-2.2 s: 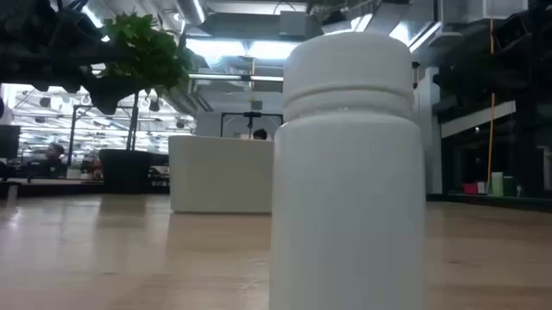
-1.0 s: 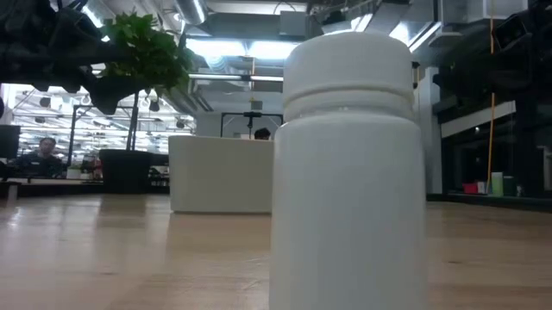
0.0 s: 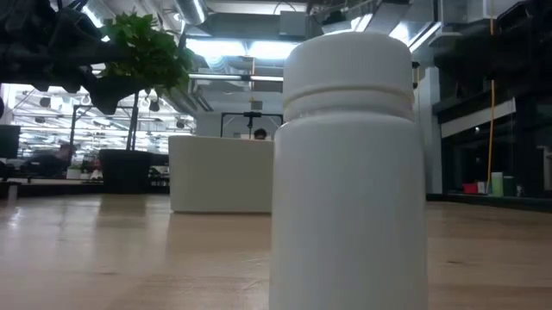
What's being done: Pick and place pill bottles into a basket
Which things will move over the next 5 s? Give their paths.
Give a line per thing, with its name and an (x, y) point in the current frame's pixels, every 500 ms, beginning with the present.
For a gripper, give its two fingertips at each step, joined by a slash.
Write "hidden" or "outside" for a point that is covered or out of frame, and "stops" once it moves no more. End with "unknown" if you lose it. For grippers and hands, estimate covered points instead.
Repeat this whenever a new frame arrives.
robot's left gripper: (149, 83)/(130, 57) (150, 82)/(132, 55) (152, 87)/(139, 58) (156, 75)/(153, 50) outside outside (268, 16)/outside (266, 18)/outside (266, 18)/outside (265, 22)/(277, 3) (265, 22)/(277, 3)
robot's right gripper: (452, 48)/(432, 64) (442, 25)/(429, 51) (442, 19)/(430, 46) (438, 26)/(429, 52) outside/(423, 18) (396, 53)/(401, 58) (384, 122)/(392, 130) (363, 151)/(377, 159) (367, 170)/(382, 175) (378, 184)/(389, 186) (376, 183)/(384, 185)

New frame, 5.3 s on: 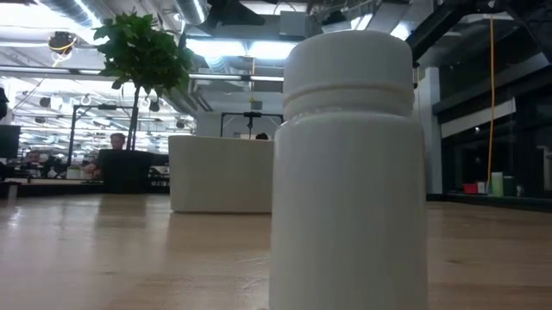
white pill bottle: hidden hidden hidden hidden (281, 24) (273, 138) hidden hidden hidden hidden hidden
robot's left gripper: (265, 22)/(277, 3) (265, 22)/(277, 3) (262, 25)/(275, 7) (224, 52)/(239, 46) (218, 61)/(231, 57) (212, 50)/(225, 45) (208, 41)/(221, 33) (207, 43)/(220, 36) (200, 64)/(209, 56) (180, 131)/(193, 133) (189, 174)/(204, 176)
robot's right gripper: (373, 182)/(383, 185) (365, 182)/(375, 185) (366, 180)/(372, 182) (339, 109)/(341, 115) (287, 19)/(286, 30) (276, 130)/(278, 134) (285, 156)/(289, 159) (283, 138)/(291, 146) (293, 32)/(302, 42) (348, 12)/(358, 20) (365, 48)/(375, 54)

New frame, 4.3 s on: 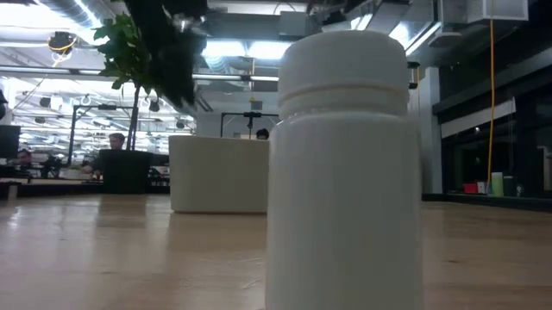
white pill bottle: hidden hidden hidden (232, 119) (221, 75) hidden hidden hidden hidden hidden hidden
robot's left gripper: (182, 108)/(193, 105) (192, 161)/(208, 161) (192, 182)/(205, 184) (218, 148)/(224, 145) (231, 59)/(232, 47) (208, 133)/(205, 127) (213, 179)/(211, 179) (225, 120)/(230, 114) (232, 45)/(246, 46) (223, 12)/(238, 16) (220, 16)/(233, 20)
robot's right gripper: (334, 8)/(344, 16) (358, 37)/(368, 44) (364, 48)/(374, 54) (364, 49)/(373, 54) (359, 46)/(369, 51) (351, 38)/(361, 44) (357, 43)/(364, 48) (355, 42)/(362, 47) (309, 100)/(312, 110) (272, 139)/(281, 146) (268, 152)/(277, 157)

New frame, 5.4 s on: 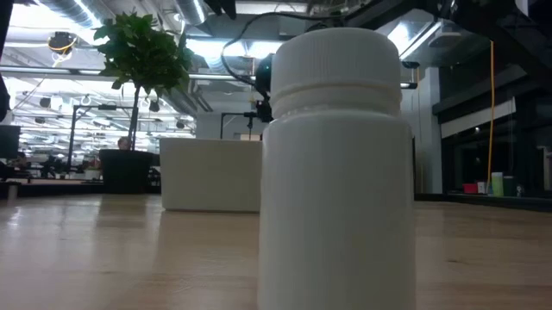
white pill bottle: hidden hidden hidden hidden (247, 95) (240, 136) hidden hidden hidden hidden hidden
robot's left gripper: (221, 16)/(233, 20) (220, 16)/(235, 19) (221, 14)/(236, 17) (200, 4)/(215, 17) outside outside outside outside outside outside outside
robot's right gripper: (277, 170)/(285, 173) (264, 172)/(272, 175) (271, 175)/(275, 176) (269, 119)/(272, 123) (246, 78)/(247, 83) (231, 136)/(233, 140) (230, 163)/(233, 166) (230, 161)/(235, 165) (265, 84)/(269, 90) (323, 31)/(331, 37) (327, 37)/(333, 42)

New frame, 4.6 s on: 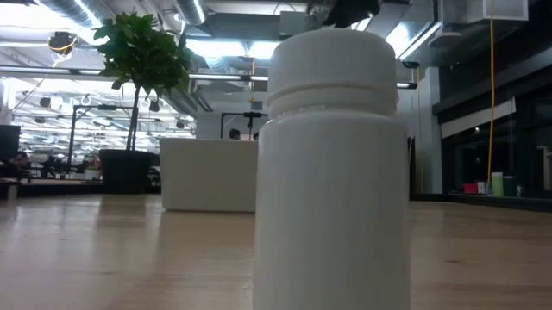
white pill bottle: hidden hidden hidden hidden hidden hidden hidden hidden (176, 86) (213, 93) hidden
robot's left gripper: outside outside outside outside outside outside outside (35, 66)/outside (188, 92)/(181, 86) (214, 111)/(210, 104) (214, 148)/(208, 144)
robot's right gripper: (326, 27)/(335, 32) (327, 40)/(332, 46) (324, 1)/(328, 13) outside outside outside outside outside/(329, 1) (339, 21)/(340, 27) (350, 44)/(353, 46) (352, 45)/(354, 48)

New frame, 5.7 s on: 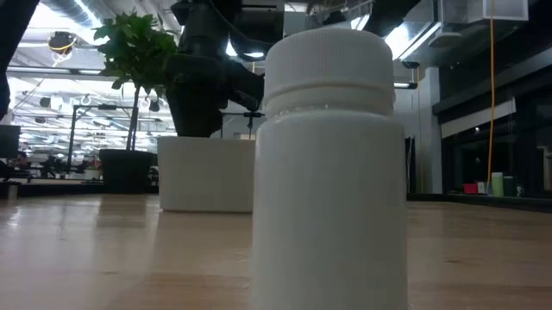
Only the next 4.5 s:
robot's left gripper: (196, 170)/(191, 164) (212, 115)/(213, 92) (217, 52)/(214, 7) (189, 36)/outside (161, 5)/outside outside outside outside outside outside
robot's right gripper: (354, 46)/(355, 50) (353, 45)/(354, 49) outside outside outside/(550, 17) outside outside outside outside (459, 58)/(461, 73)

